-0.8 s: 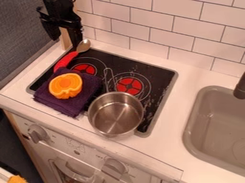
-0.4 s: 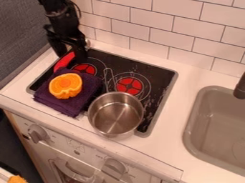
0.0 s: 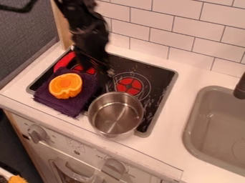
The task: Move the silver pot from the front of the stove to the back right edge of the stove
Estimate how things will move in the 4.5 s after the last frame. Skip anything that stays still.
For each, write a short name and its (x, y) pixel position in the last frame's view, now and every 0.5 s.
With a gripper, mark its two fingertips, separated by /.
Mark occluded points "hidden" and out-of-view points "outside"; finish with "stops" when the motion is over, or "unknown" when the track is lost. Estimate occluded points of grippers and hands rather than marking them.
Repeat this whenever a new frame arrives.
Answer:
silver pot: (116, 113) (116, 113) (116, 113) (119, 107) (126, 78) (138, 79) (149, 79) (155, 81) (155, 84) (155, 84)
black robot gripper: (87, 72)/(107, 84) (112, 108)/(129, 132) (122, 124)/(138, 146) (128, 127)/(133, 133) (139, 93)/(142, 96) (150, 93)/(153, 96) (161, 92)/(164, 95) (163, 90)/(170, 94) (144, 71)/(167, 83) (113, 57)/(138, 70)

